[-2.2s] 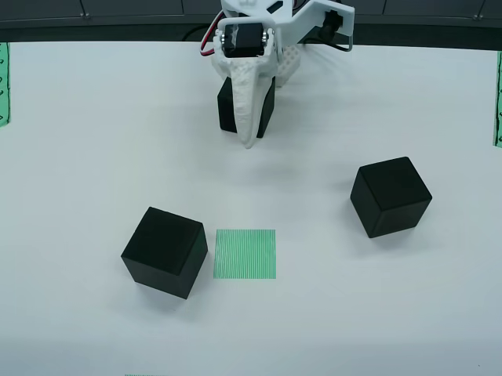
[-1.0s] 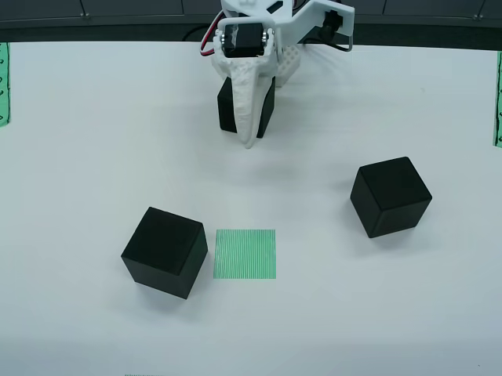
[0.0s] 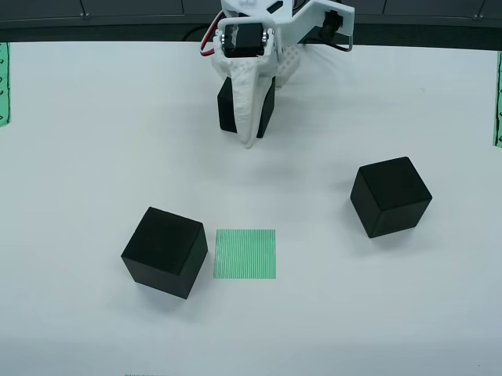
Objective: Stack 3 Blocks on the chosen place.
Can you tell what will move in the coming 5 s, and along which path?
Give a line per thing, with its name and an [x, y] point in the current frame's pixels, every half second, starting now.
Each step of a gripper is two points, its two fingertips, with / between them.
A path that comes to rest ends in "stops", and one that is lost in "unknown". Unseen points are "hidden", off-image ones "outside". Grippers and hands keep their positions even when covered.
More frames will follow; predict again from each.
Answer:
black cube: [165, 252] [165, 252] [165, 252] [165, 252] [165, 252] [165, 252] [165, 252] [166, 251] [175, 245] [183, 238] [200, 230]
gripper: [245, 151]/[245, 151] [244, 152]/[244, 152] [245, 158]/[245, 158] [241, 152]/[241, 152] [199, 154]/[199, 154] [169, 180]/[136, 206] [167, 198]/[127, 245] [172, 218]/[138, 275] [180, 227]/[149, 286] [193, 223]/[172, 270] [210, 202]/[195, 247]

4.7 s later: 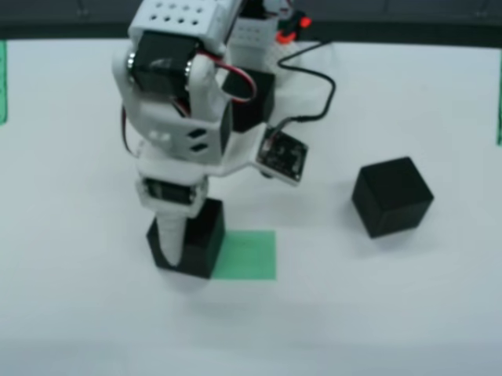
black cube: [187, 236] [208, 229] [222, 232] [235, 234] stops
gripper: [200, 212]/[181, 258] [220, 200]/[211, 247] [231, 201]/[228, 249] [240, 207]/[236, 254] [243, 209]/[239, 257] [243, 209]/[237, 278] [242, 198]/[237, 266] [263, 158]/[280, 216] [280, 132]/[321, 176] [301, 118]/[358, 150] [311, 124]/[367, 158]

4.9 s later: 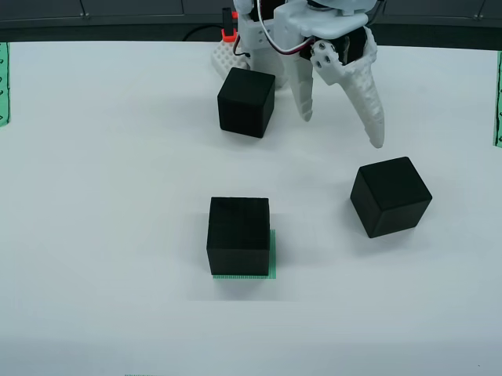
black cube: [391, 197] [391, 197] [391, 197] [391, 197] [387, 193] [387, 179] [337, 158] [281, 162] [247, 176] [236, 189] [226, 190]
gripper: [309, 121]/[368, 153] [343, 141]/[382, 187] [374, 146]/[411, 203] [382, 160]/[420, 220] [380, 168]/[404, 206] [383, 159]/[408, 195] [334, 131]/[345, 162] [292, 137]/[293, 168] [253, 152]/[245, 187] [240, 165]/[238, 203] [231, 165]/[228, 203]

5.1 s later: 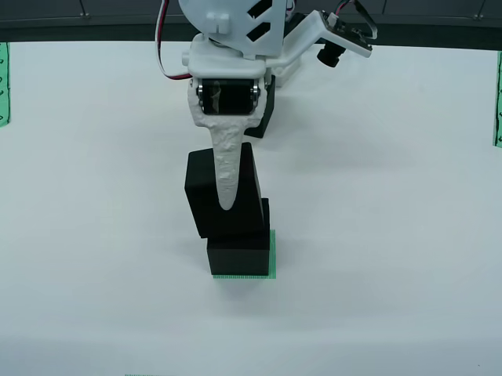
gripper: [230, 165]/[227, 202] [232, 166]/[230, 204] [232, 167]/[231, 213] [232, 167]/[232, 221] [230, 143]/[246, 188] [219, 122]/[257, 157] [224, 116]/[259, 151] [227, 119]/[241, 153] [233, 121]/[261, 153] [232, 130]/[226, 158] [253, 125]/[235, 155]

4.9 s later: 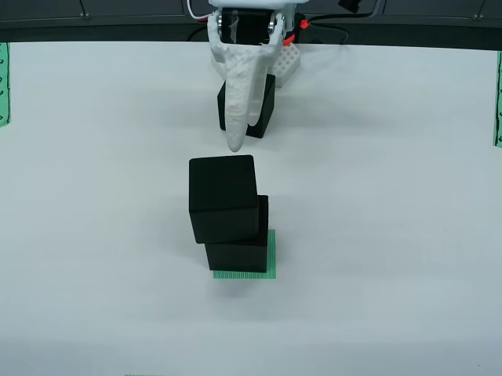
gripper: [253, 127]/[236, 157] [251, 126]/[208, 153] [263, 118]/[213, 145] [257, 121]/[201, 146] [258, 119]/[193, 132] [253, 126]/[190, 135] [243, 114]/[181, 120] [244, 114]/[184, 110] [259, 114]/[199, 107] [263, 112]/[206, 103] [260, 121]/[205, 109]

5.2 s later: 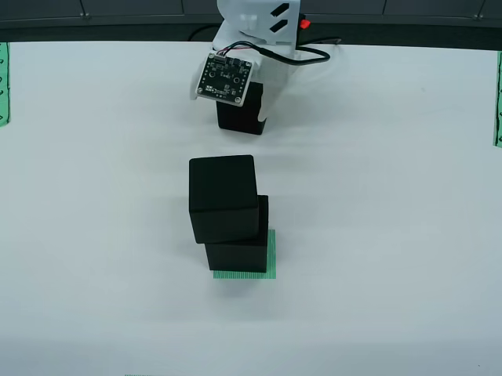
gripper: [260, 121]/[204, 109] [259, 115]/[195, 101] [266, 115]/[201, 103] [270, 114]/[206, 103] [272, 119]/[204, 109] [279, 108]/[210, 103] [280, 107]/[213, 104] [279, 111]/[213, 109] [278, 114]/[218, 111] [277, 117]/[232, 114] [277, 118]/[232, 116]

